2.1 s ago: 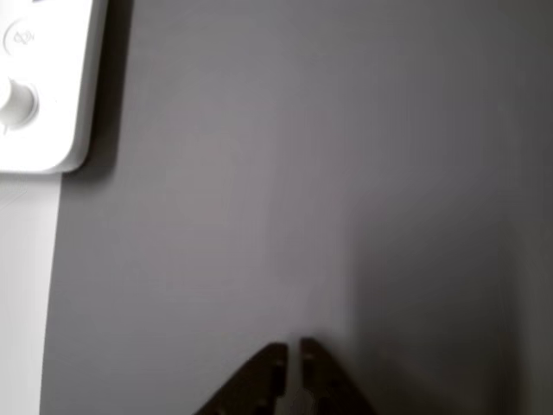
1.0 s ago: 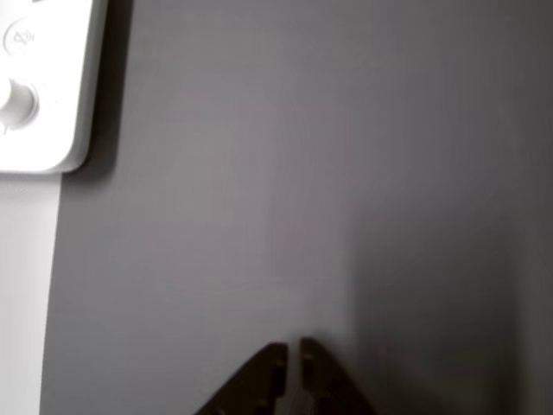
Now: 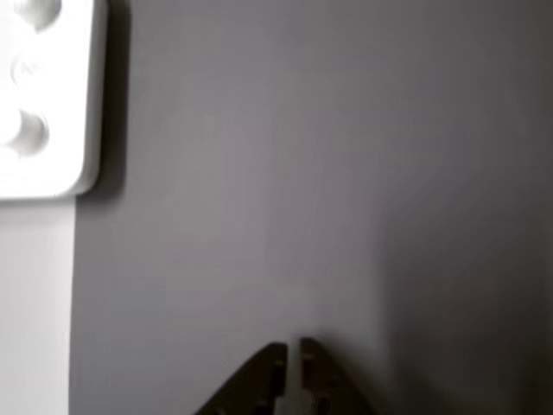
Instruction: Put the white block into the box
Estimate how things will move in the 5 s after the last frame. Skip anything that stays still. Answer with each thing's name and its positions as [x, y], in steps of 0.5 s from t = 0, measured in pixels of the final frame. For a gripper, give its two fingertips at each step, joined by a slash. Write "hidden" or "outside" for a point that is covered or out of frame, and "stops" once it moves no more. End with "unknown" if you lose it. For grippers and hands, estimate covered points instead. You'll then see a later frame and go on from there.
white block: hidden hidden [345, 9] [295, 102] [279, 194] [267, 257] [267, 276] [270, 286] [270, 292] [266, 293] [259, 292]
black gripper: [279, 344]/[308, 339] [279, 344]/[308, 339] [279, 344]/[308, 339] [279, 345]/[308, 340] [279, 345]/[308, 340] [279, 346]/[308, 341] [279, 346]/[308, 341] [279, 346]/[308, 341] [279, 346]/[308, 341] [279, 346]/[308, 341] [256, 344]/[308, 341]

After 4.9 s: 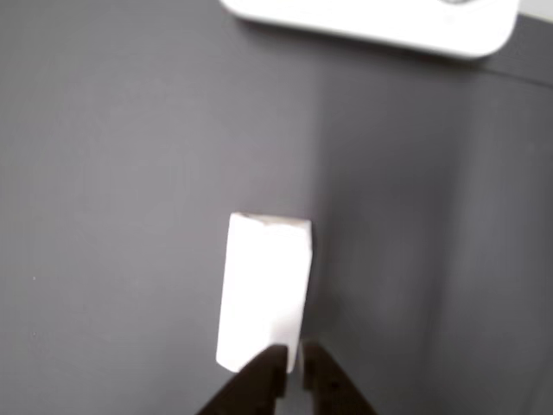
white block: [264, 293] [239, 285] [228, 284] [225, 294] [215, 327] [213, 335] [212, 344] [213, 351] [216, 348] [227, 339] [251, 331]
black gripper: [279, 346]/[308, 342] [162, 336]/[308, 338] [102, 346]/[308, 338] [106, 345]/[308, 338] [117, 342]/[307, 337] [120, 342]/[307, 337] [119, 342]/[307, 337] [115, 343]/[307, 337] [126, 340]/[307, 337] [160, 334]/[307, 336] [192, 332]/[310, 338]

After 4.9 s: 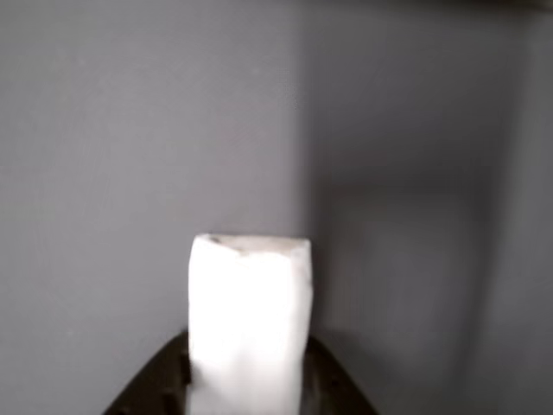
black gripper: [190, 332]/[309, 337] [201, 334]/[312, 339] [201, 334]/[312, 339] [200, 335]/[312, 339] stops

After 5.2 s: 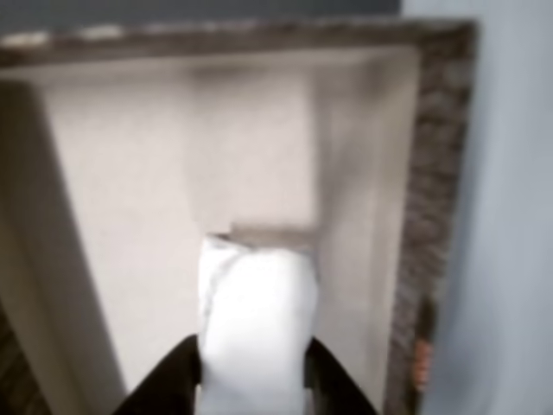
white block: [257, 329] [259, 319] [243, 316] [260, 295] [357, 279] [457, 263] hidden hidden hidden hidden hidden
black gripper: [195, 335]/[310, 338] [122, 343]/[307, 337] [84, 350]/[307, 338] [86, 350]/[307, 338] [144, 343]/[307, 338] [205, 337]/[307, 337] [266, 342]/[307, 339] [277, 344]/[308, 339] stops

